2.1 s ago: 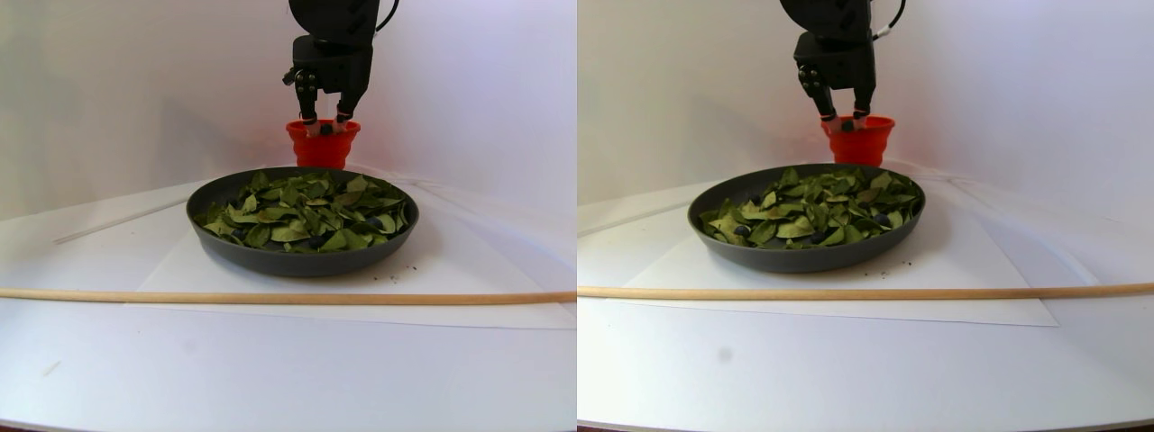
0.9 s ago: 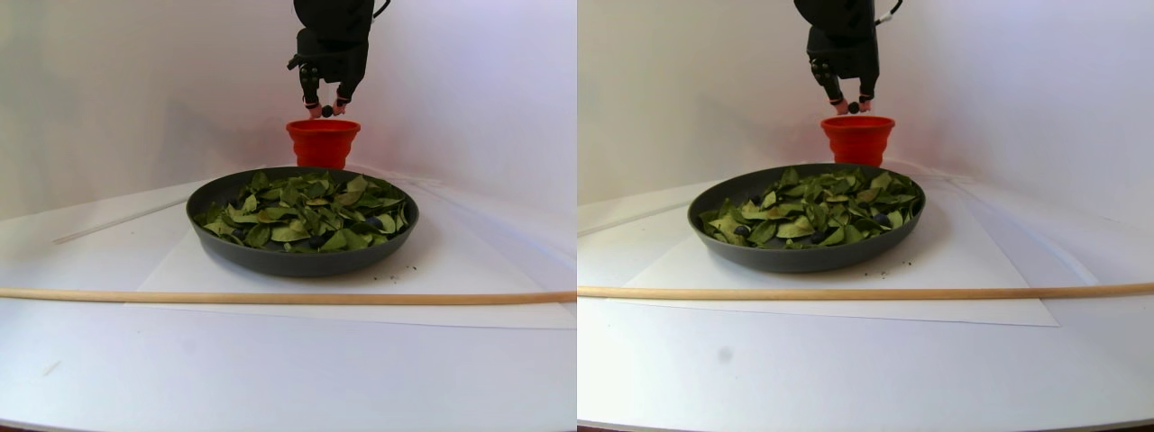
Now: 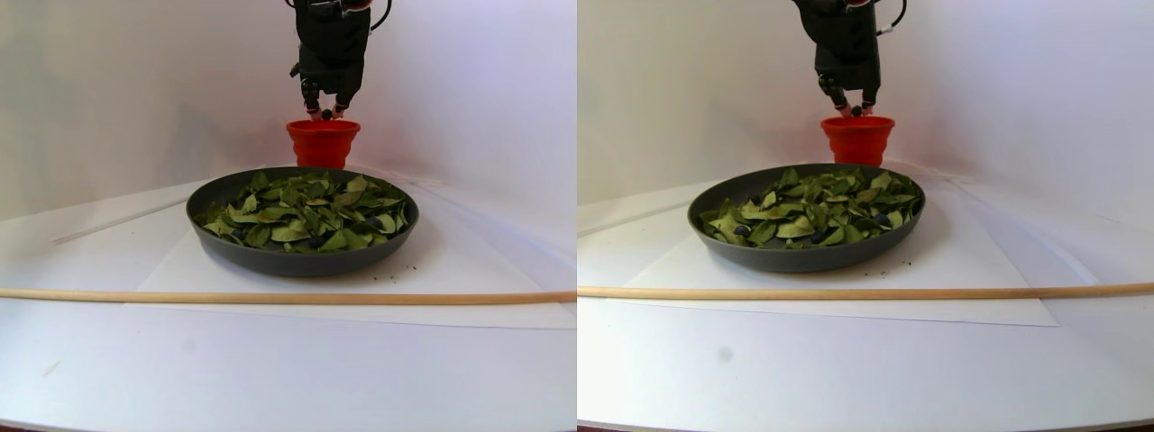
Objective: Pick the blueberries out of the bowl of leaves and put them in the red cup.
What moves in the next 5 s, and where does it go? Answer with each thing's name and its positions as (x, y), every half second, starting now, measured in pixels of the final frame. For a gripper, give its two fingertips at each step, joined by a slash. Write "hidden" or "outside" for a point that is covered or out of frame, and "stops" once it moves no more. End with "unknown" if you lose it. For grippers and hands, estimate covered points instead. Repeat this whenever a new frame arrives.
gripper: (316, 117)/(337, 115) (314, 117)/(337, 115) (308, 126)/(339, 124) (308, 128)/(339, 126) (311, 132)/(342, 129) (315, 135)/(345, 132) (320, 137)/(351, 135) (325, 142)/(357, 140) (329, 154)/(362, 152) (333, 162)/(367, 160) (337, 179)/(370, 177)

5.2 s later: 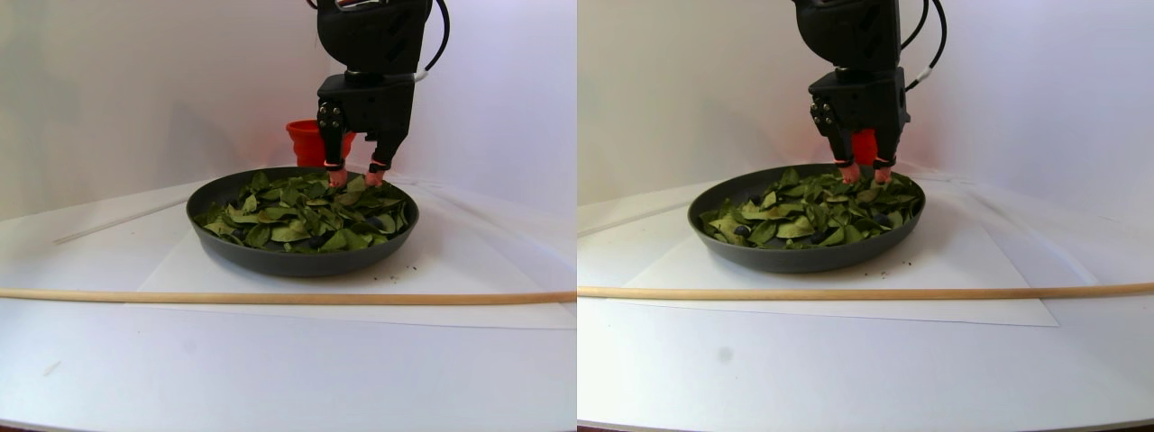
blueberry: hidden hidden hidden hidden hidden hidden hidden hidden (346, 197) (346, 190) (342, 173)
gripper: (339, 185)/(371, 184) (335, 194)/(368, 195) (331, 201)/(364, 203) (330, 206)/(361, 208) (331, 207)/(360, 211) (334, 208)/(358, 212) (335, 207)/(357, 209) (335, 204)/(357, 205) (335, 197)/(357, 197) (335, 189)/(357, 189) (332, 172)/(355, 172)

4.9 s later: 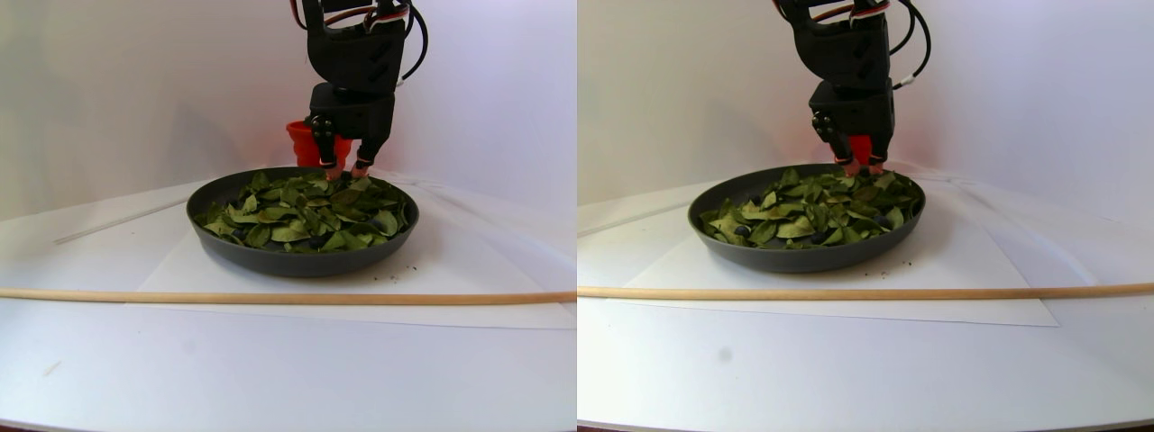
blueberry: (344, 178) (334, 154) (326, 132) (322, 117) (318, 106) (319, 113) hidden hidden hidden hidden hidden
gripper: (334, 176)/(357, 176) (324, 154)/(346, 152) (315, 134)/(336, 130) (313, 119)/(333, 116) (309, 108)/(328, 104) (310, 115)/(330, 112) (308, 117)/(330, 114) stops

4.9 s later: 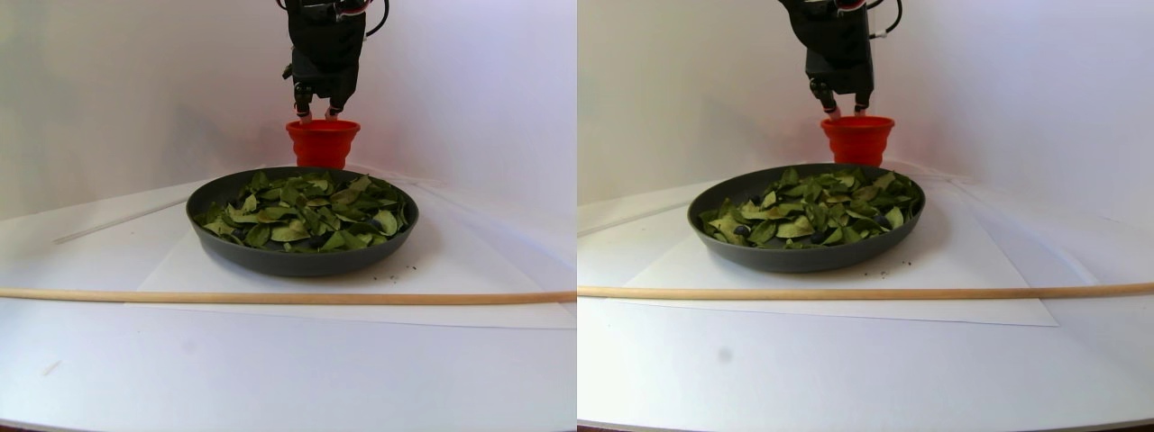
gripper: (305, 122)/(330, 119) (296, 123)/(321, 120) (287, 124)/(312, 121) (277, 130)/(304, 127) (265, 136)/(296, 134) (253, 145)/(284, 142) (240, 153)/(270, 151) (231, 155)/(261, 153) (222, 171)/(254, 169) (220, 187)/(252, 185) (219, 189)/(251, 187)

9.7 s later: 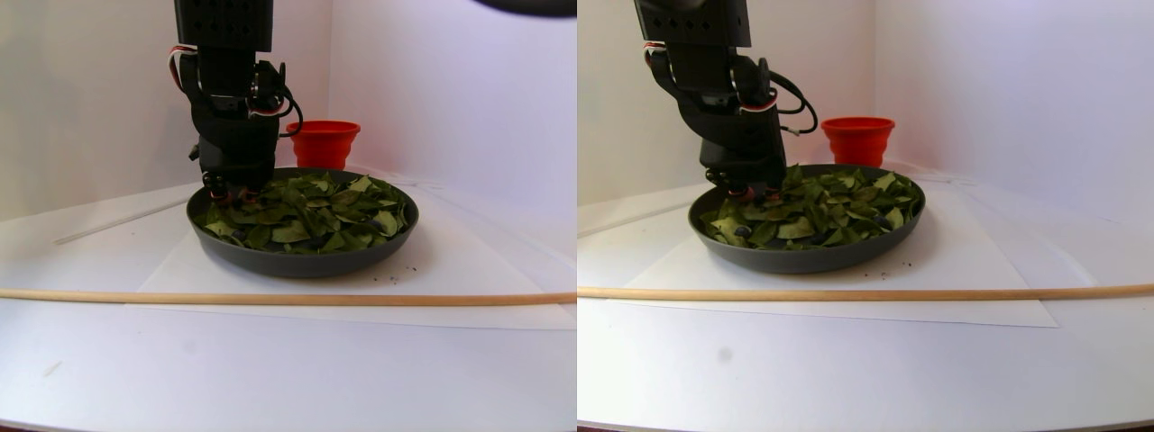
blueberry: hidden hidden hidden hidden (245, 193) (252, 183) (260, 172) (269, 161) (279, 153) (291, 140) (305, 126)
gripper: (220, 200)/(242, 200) (220, 200)/(242, 200) (225, 198)/(246, 197) (230, 196)/(251, 194) (234, 194)/(256, 191) (241, 184)/(263, 181) (249, 174)/(270, 170) (258, 162)/(280, 157) (269, 154)/(290, 151) (280, 142)/(301, 138) (296, 130)/(316, 124)

